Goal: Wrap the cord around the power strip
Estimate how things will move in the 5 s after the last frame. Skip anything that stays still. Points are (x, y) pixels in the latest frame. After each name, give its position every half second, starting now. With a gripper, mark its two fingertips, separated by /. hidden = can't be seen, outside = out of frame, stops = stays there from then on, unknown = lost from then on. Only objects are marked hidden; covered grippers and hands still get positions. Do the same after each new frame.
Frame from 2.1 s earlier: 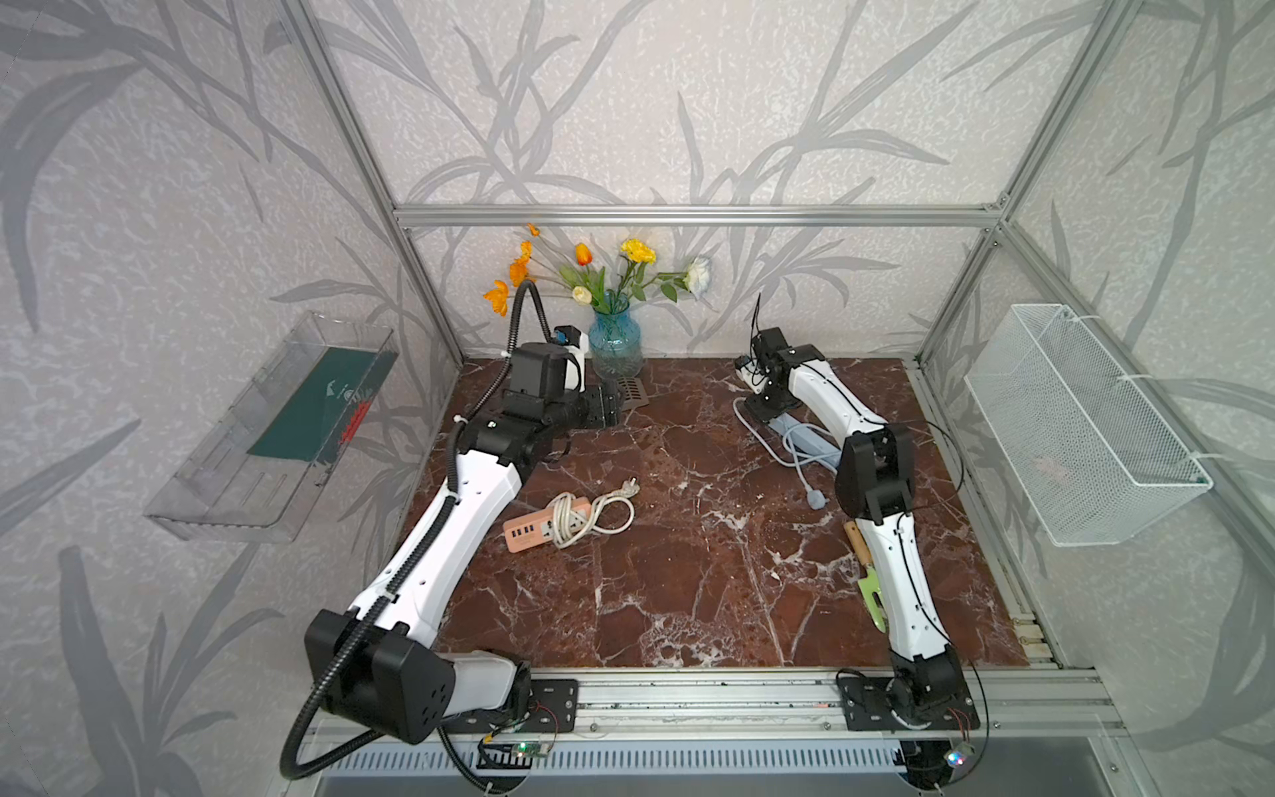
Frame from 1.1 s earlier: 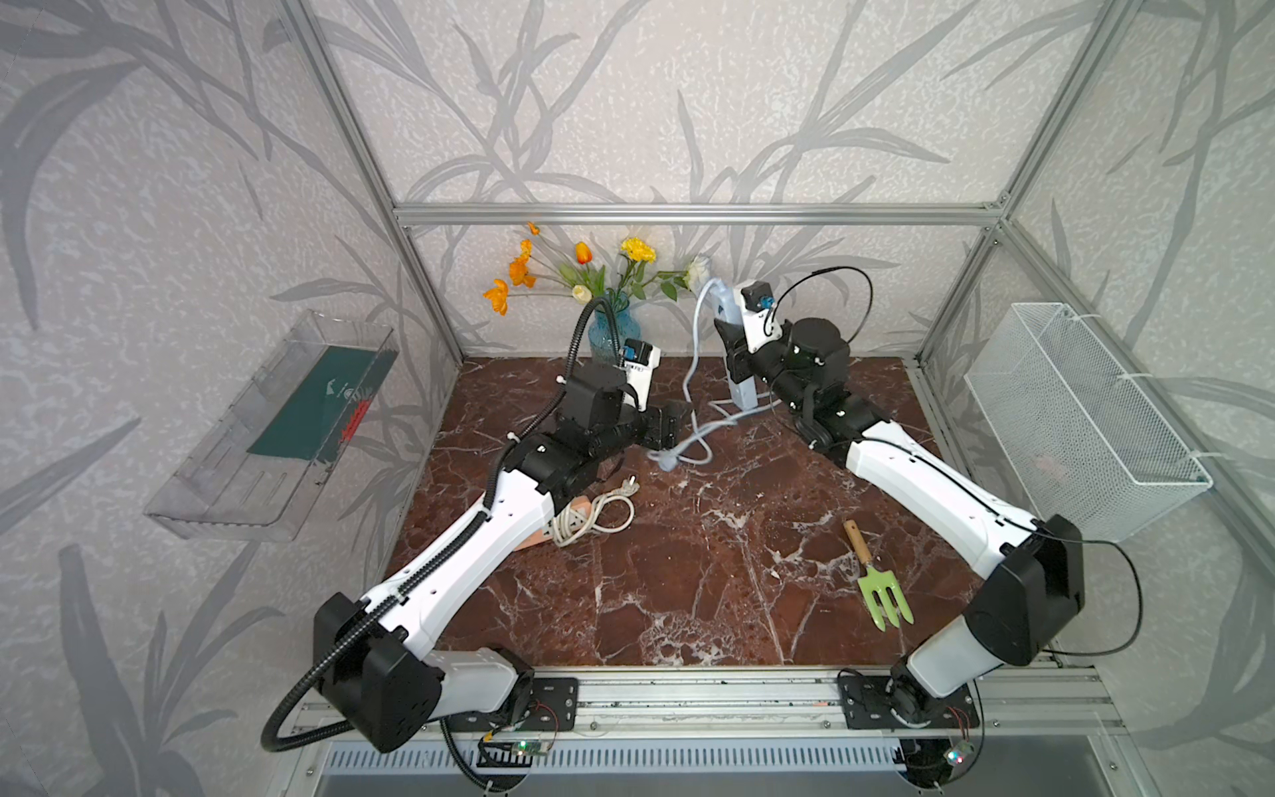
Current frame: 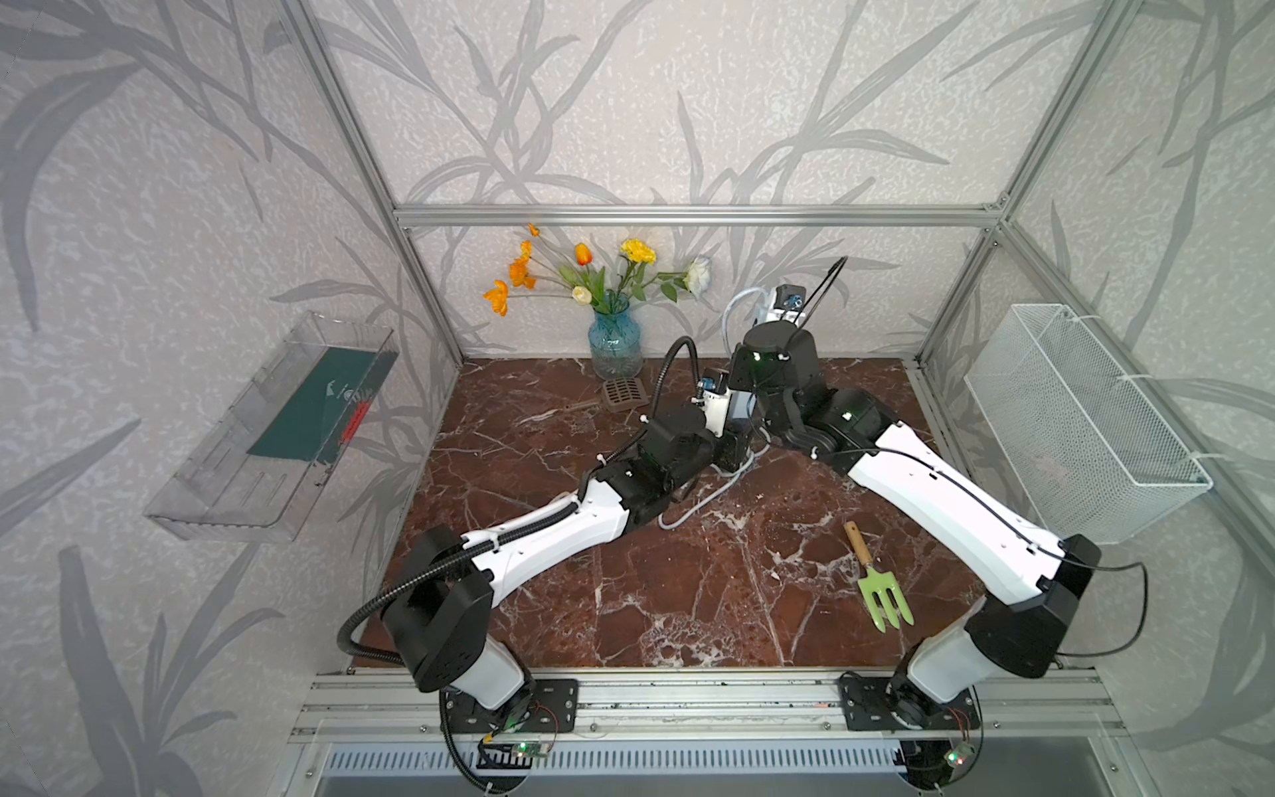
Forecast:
light blue power strip: (747, 383) (741, 389) (746, 392) (750, 393) (749, 394) (750, 393) (753, 393) (750, 380) (722, 319) (736, 300) (746, 294)
light blue power cord: (725, 438) (729, 444) (725, 453) (721, 460) (721, 464) (721, 464) (722, 464) (720, 456) (702, 413) (730, 413) (757, 426)
robot's left gripper: (733, 410)/(754, 419) (722, 421)/(735, 428) (717, 413)/(726, 418) (740, 434)/(746, 439) (722, 410)/(740, 421) (714, 396)/(749, 427) (704, 410)/(741, 443) (717, 410)/(738, 428) (672, 365)/(696, 380) (709, 343)/(734, 364) (703, 325)/(729, 349)
robot's right gripper: (747, 339)/(764, 341) (753, 339)/(780, 344) (775, 348)/(808, 357) (737, 344)/(755, 356) (740, 354)/(750, 364) (741, 355)/(758, 365) (747, 355)/(765, 367) (748, 347)/(766, 360) (799, 382)/(831, 386) (736, 401)/(771, 393) (734, 410)/(760, 409)

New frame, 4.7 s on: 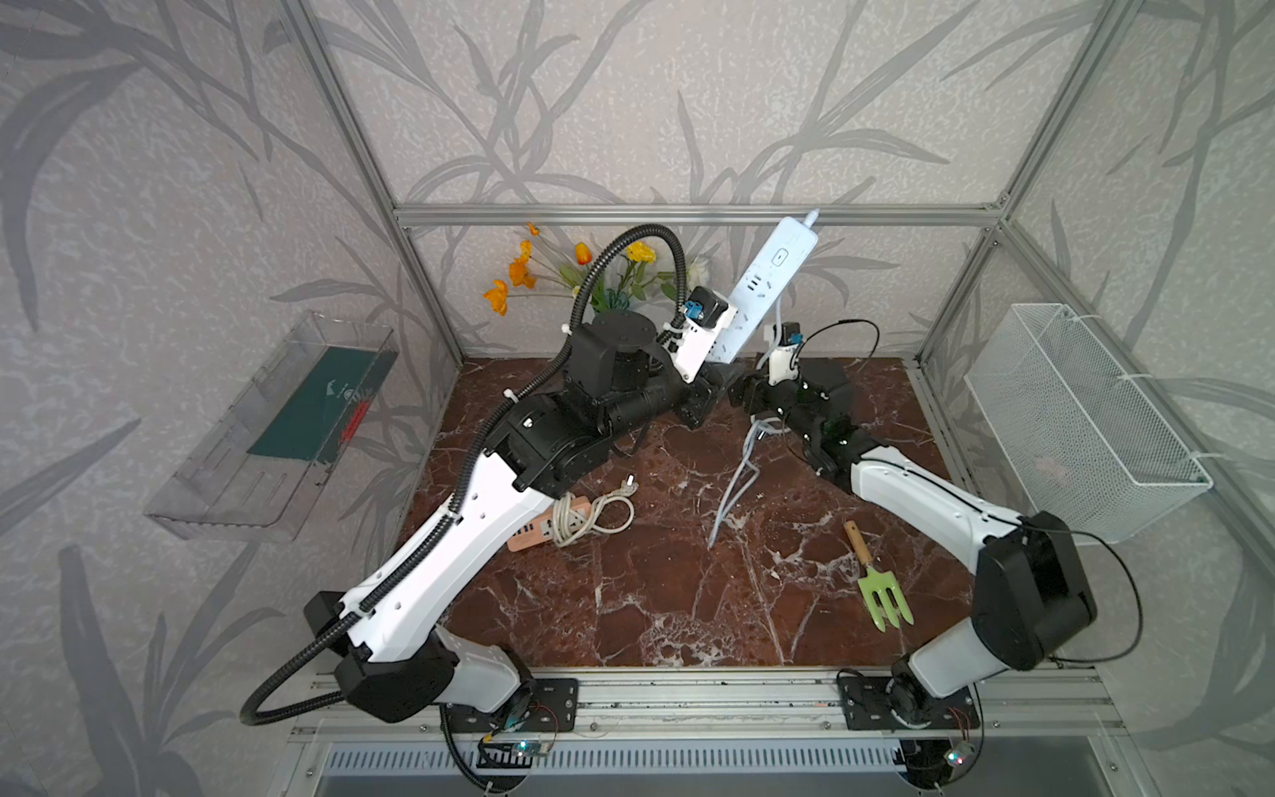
light blue power strip: (753, 303) (741, 289) (727, 275) (715, 263) (712, 262) (718, 271) (737, 297) (666, 296) (619, 333) (701, 428) (700, 467)
light blue power cord: (753, 424) (759, 426) (743, 417) (725, 408) (706, 403) (726, 400) (727, 406) (723, 409) (731, 418) (787, 436) (787, 452)
robot's left gripper: (717, 346)/(742, 368) (692, 316)/(718, 340) (665, 295)/(693, 316) (678, 303)/(705, 323) (667, 298)/(696, 316) (679, 311)/(705, 327) (704, 334)/(730, 350) (608, 308)/(636, 315) (576, 347)/(602, 350) (678, 453)/(697, 460) (668, 468)/(704, 487)
robot's right gripper: (722, 366)/(756, 357) (747, 420)/(780, 419) (745, 439)/(782, 434) (717, 403)/(755, 392) (725, 417)/(760, 412) (707, 447)/(742, 462) (687, 421)/(709, 449) (694, 468)/(697, 469) (792, 393)/(795, 392) (803, 422)/(805, 421) (803, 446)/(805, 446)

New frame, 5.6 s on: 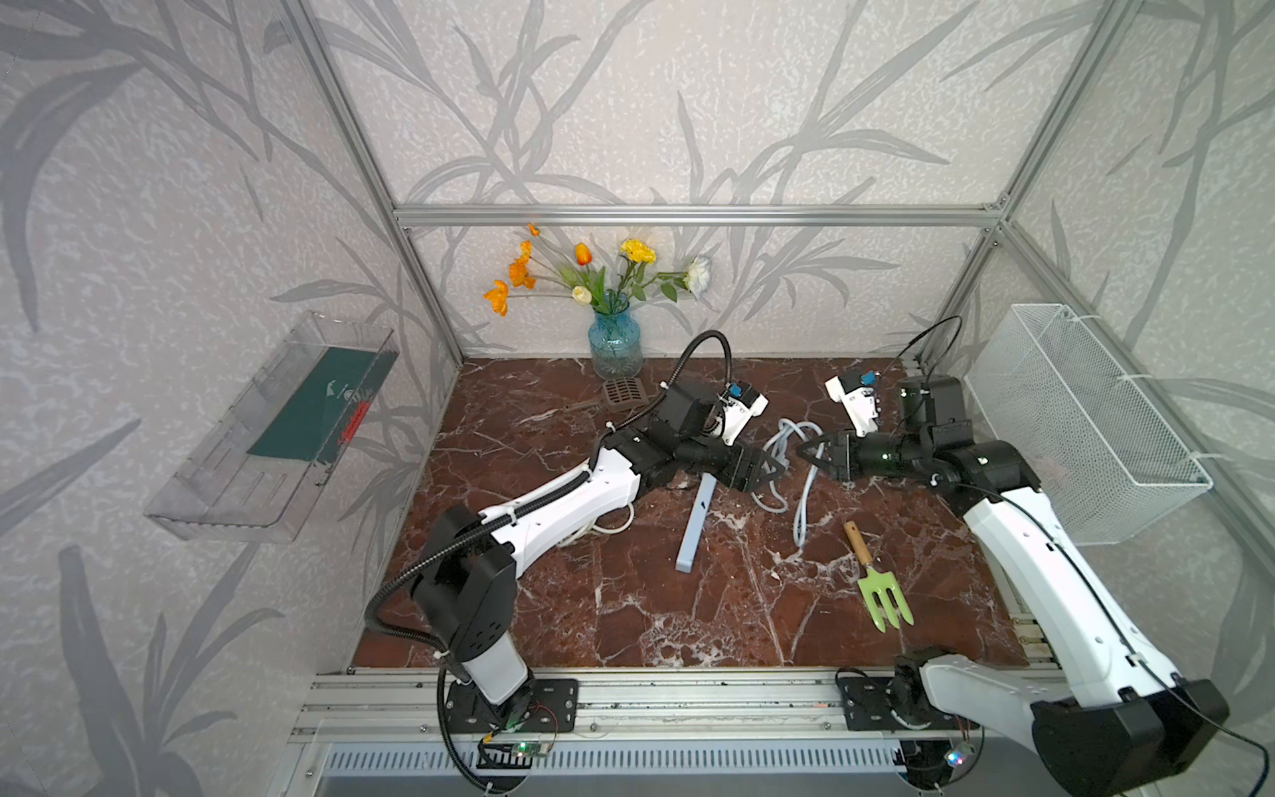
light blue power cord: (787, 470) (785, 464) (772, 443) (763, 446) (755, 464) (734, 451) (741, 444) (756, 456) (772, 499) (770, 498) (757, 488)
robot's left gripper: (753, 451)/(780, 469) (776, 458)/(778, 460) (677, 399)/(680, 399) (733, 444)/(736, 444) (763, 460)/(765, 460) (700, 404)/(703, 403) (650, 376)/(653, 376) (721, 404)/(723, 405) (743, 422)/(746, 424) (744, 425)/(747, 427) (726, 417)/(729, 419)
robot's right gripper: (797, 450)/(799, 450) (793, 445)/(795, 445) (855, 458)/(858, 458) (783, 441)/(785, 441) (749, 442)/(751, 441) (763, 491)/(764, 490) (878, 495)/(882, 494) (829, 461)/(871, 454) (740, 426)/(762, 413) (745, 439)/(764, 424) (780, 417)/(781, 416)

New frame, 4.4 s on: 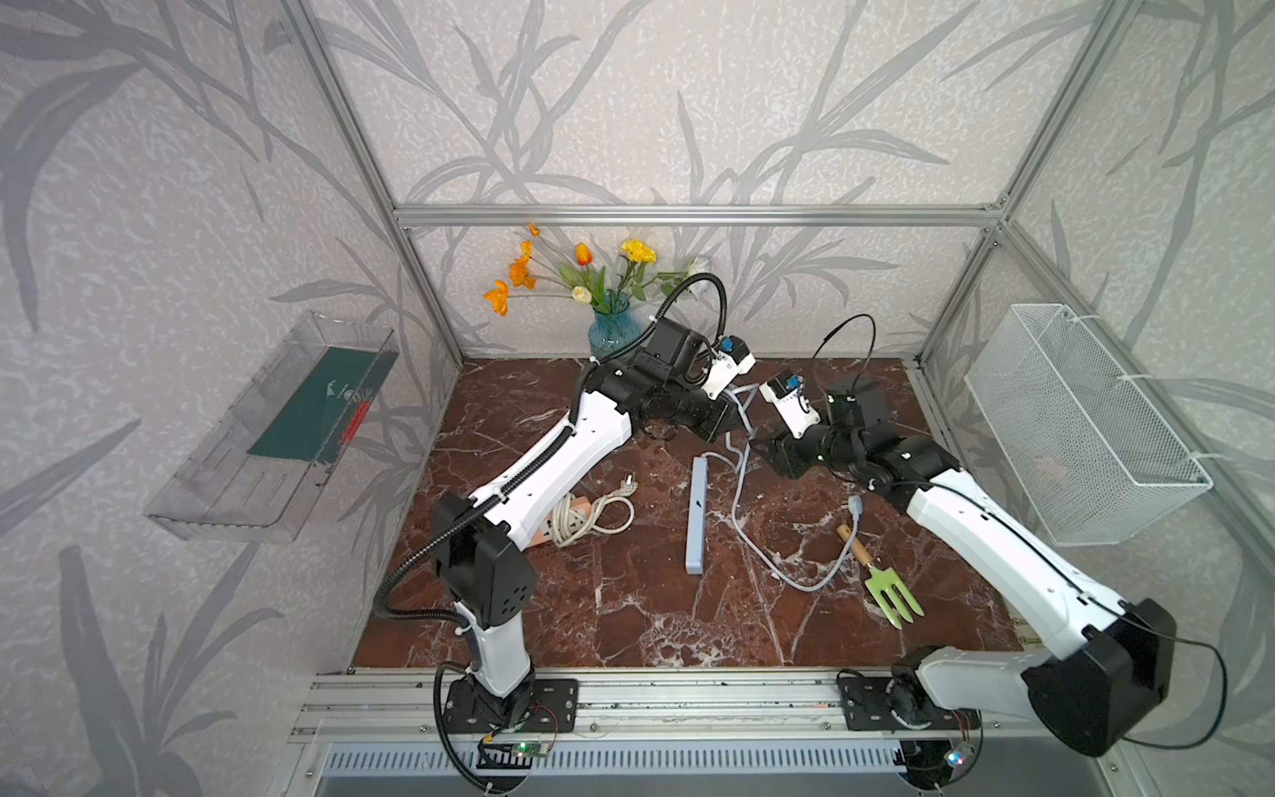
light blue power strip: (697, 514) (687, 511) (676, 507) (671, 506) (671, 506) (673, 508) (673, 507) (674, 505) (684, 510) stops
light blue power cord: (773, 500) (760, 490) (746, 480) (744, 479) (749, 483) (773, 442) (804, 448) (832, 486) (829, 489) (823, 499) (826, 500)
robot's left gripper: (742, 422)/(744, 424) (740, 423)/(742, 425) (665, 378)/(668, 380) (739, 408)/(742, 410) (746, 415)/(748, 417) (699, 409)/(702, 411) (717, 391)/(729, 399) (662, 427)/(698, 451) (647, 507)/(680, 531) (665, 537)/(682, 550) (671, 532)/(682, 539)
robot's right gripper: (750, 444)/(771, 427) (752, 422)/(753, 421) (866, 434)/(868, 434) (743, 438)/(763, 426) (729, 424)/(737, 418) (831, 400)/(835, 400) (918, 444)/(921, 446) (935, 458)/(938, 460) (914, 455)/(923, 458) (875, 432)/(898, 437) (856, 419)/(878, 423)

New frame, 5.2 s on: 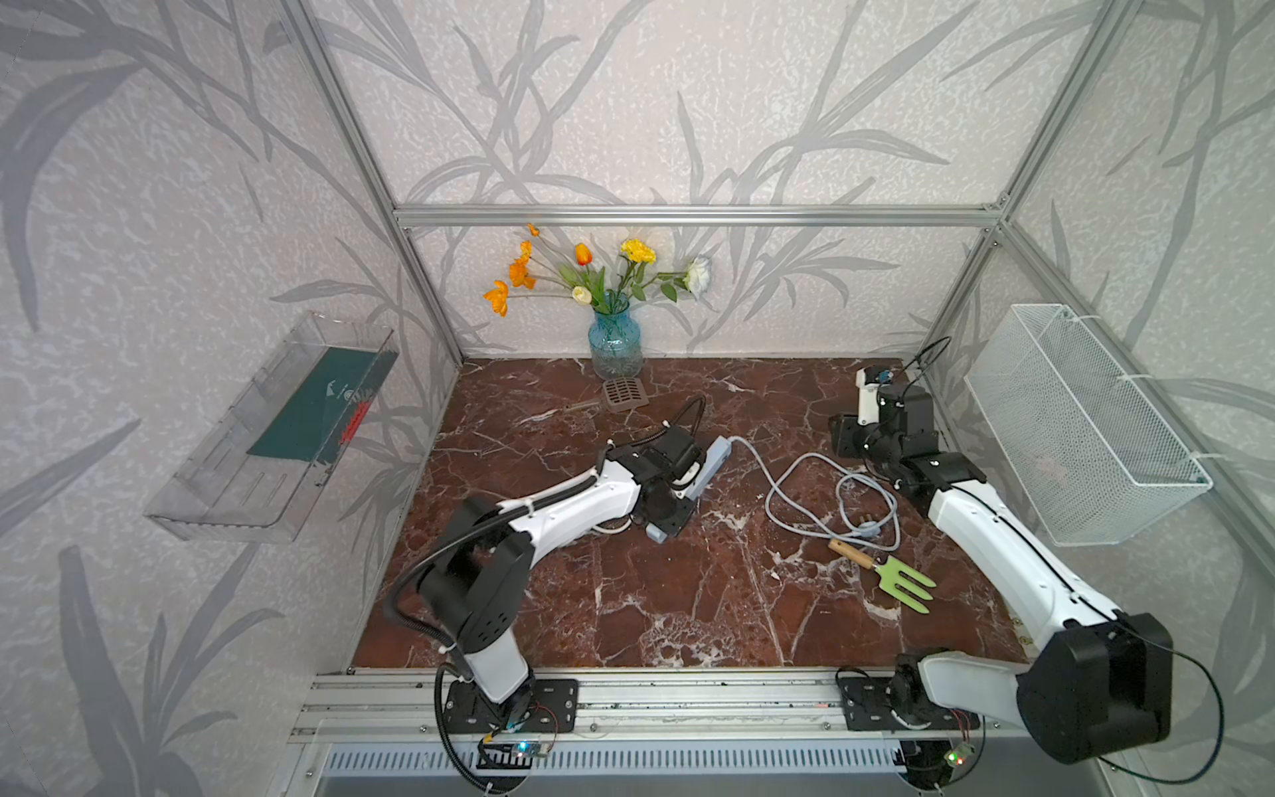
light blue power strip: (689, 490) (669, 353) (679, 323) (694, 348) (715, 420) (722, 459) (701, 433) (686, 414) (707, 439) (720, 430) (707, 363)
light blue power cord: (823, 496) (749, 424) (752, 403) (757, 404) (766, 424) (769, 443) (764, 455) (760, 464) (765, 445) (762, 425) (741, 403)
robot's left gripper: (667, 511)/(677, 518) (647, 389)/(661, 398) (655, 364)/(669, 374) (626, 346)/(641, 353) (652, 445)/(661, 455) (697, 488)/(700, 503) (676, 398)/(686, 411) (648, 438)/(655, 451) (697, 511)/(700, 525) (699, 456)/(703, 470) (697, 391)/(704, 401)
robot's right gripper: (827, 421)/(849, 422) (786, 405)/(820, 385) (719, 401)/(749, 381) (707, 414)/(710, 412) (727, 404)/(729, 400) (761, 350)/(763, 346) (737, 422)/(739, 419) (730, 430)/(731, 426) (730, 376)/(733, 359) (729, 378)/(738, 362) (710, 404)/(728, 391)

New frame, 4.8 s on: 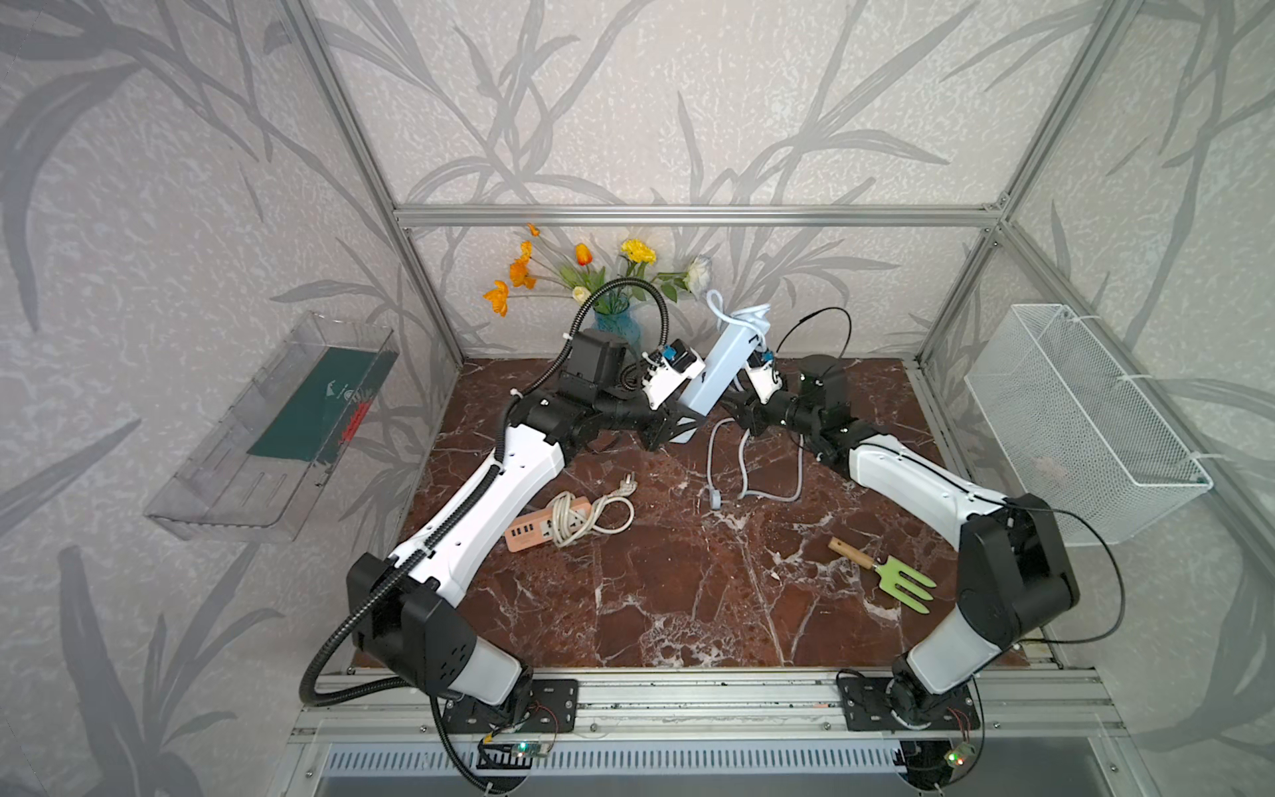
light blue power strip: (717, 377) (687, 334) (677, 314) (698, 320) (697, 321) (661, 326) (724, 430) (728, 424) (711, 385) (705, 399) (697, 424)
light blue power cord: (747, 410) (728, 387) (720, 382) (723, 395) (726, 396) (732, 405) (757, 413) (753, 422) (740, 431) stops
robot's left gripper: (697, 407)/(704, 418) (681, 365)/(690, 375) (668, 352)/(678, 358) (690, 362)/(700, 370) (702, 363)/(711, 372) (622, 348)/(634, 355) (695, 459)/(699, 472) (729, 434)/(733, 450) (667, 384)/(676, 396) (682, 438)/(689, 450) (681, 444)/(689, 455)
robot's right gripper: (715, 397)/(729, 383) (717, 406)/(720, 405) (726, 420)/(749, 408) (677, 407)/(709, 382) (685, 370)/(704, 359) (740, 420)/(743, 417) (750, 308)/(753, 305) (744, 338)/(746, 336) (709, 436)/(711, 433) (719, 383)/(720, 379) (710, 377)/(711, 373)

